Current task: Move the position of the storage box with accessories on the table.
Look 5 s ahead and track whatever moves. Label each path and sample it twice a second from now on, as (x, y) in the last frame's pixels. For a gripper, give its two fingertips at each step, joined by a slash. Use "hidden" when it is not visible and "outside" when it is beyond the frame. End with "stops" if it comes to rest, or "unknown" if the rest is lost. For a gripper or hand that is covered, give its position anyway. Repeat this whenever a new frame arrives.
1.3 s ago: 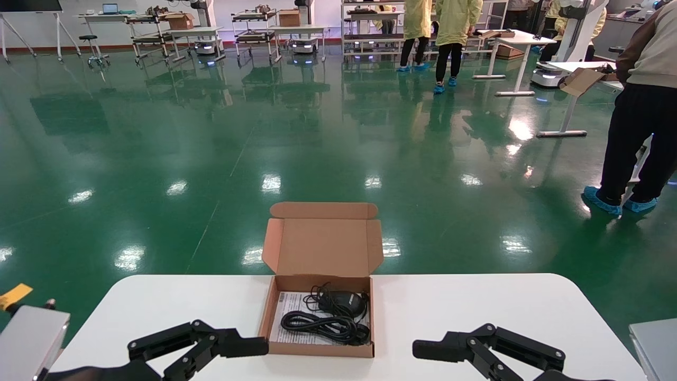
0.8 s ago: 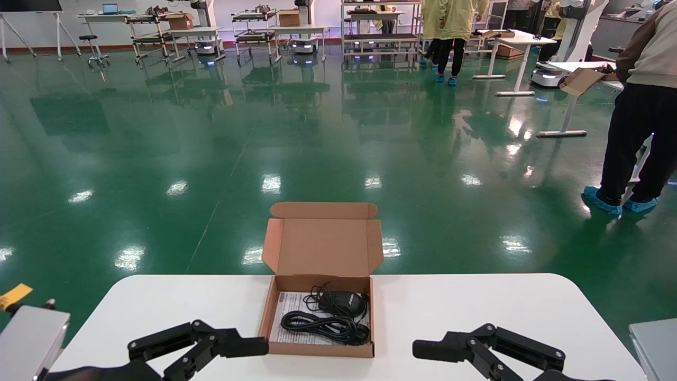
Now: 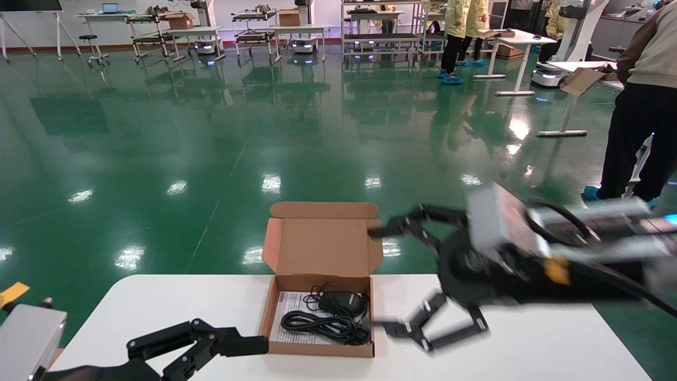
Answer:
robot's right gripper: (376, 307)/(382, 239) (366, 236)/(386, 205) (381, 227)/(402, 199) (379, 218)/(408, 206) (366, 241)/(398, 237) (365, 285)/(397, 283) (367, 307)/(400, 308) (358, 322)/(392, 320) (363, 332)/(397, 329) (363, 332)/(395, 329) (365, 328)/(392, 325)

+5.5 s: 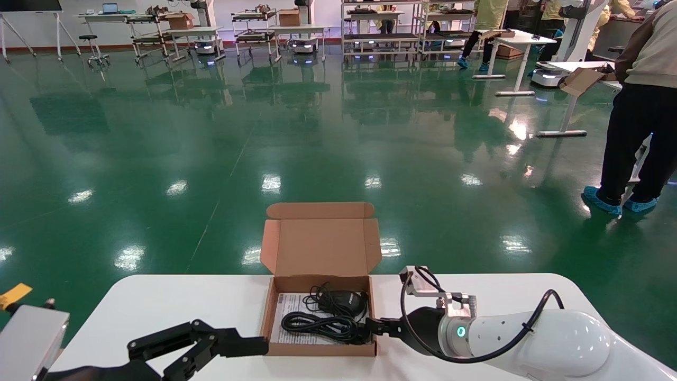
open cardboard box with accessories: (320, 280) (311, 290) (302, 282) (331, 221) (421, 182) (516, 189) (529, 236) (543, 284) (580, 288) (550, 285) (545, 286)
robot's right gripper: (369, 330)/(383, 328) (373, 334)/(376, 333) (375, 320)/(377, 319) (410, 254)/(412, 254) (514, 201)/(516, 200) (599, 224)/(601, 223) (625, 279)/(627, 279) (644, 319)/(646, 319) (668, 336)/(671, 336) (639, 332)/(642, 332) (634, 335)/(637, 335)

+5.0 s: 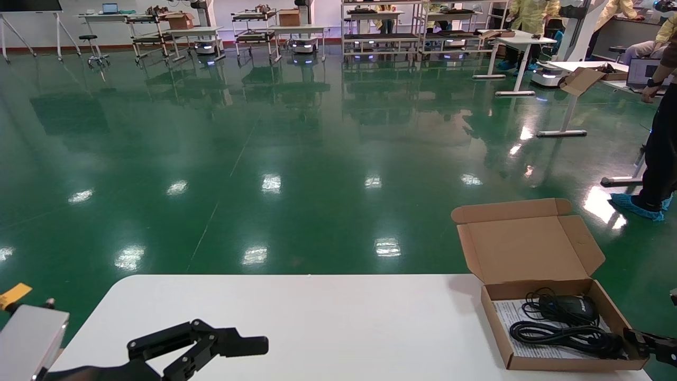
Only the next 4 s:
robot's right gripper: (634, 335)/(637, 335) (637, 340)/(641, 340) (624, 331)/(638, 331) (591, 291)/(621, 291) (565, 249)/(599, 251) (544, 248)/(577, 247) (501, 254)/(527, 242) (464, 286)/(484, 256) (437, 378)/(445, 308)

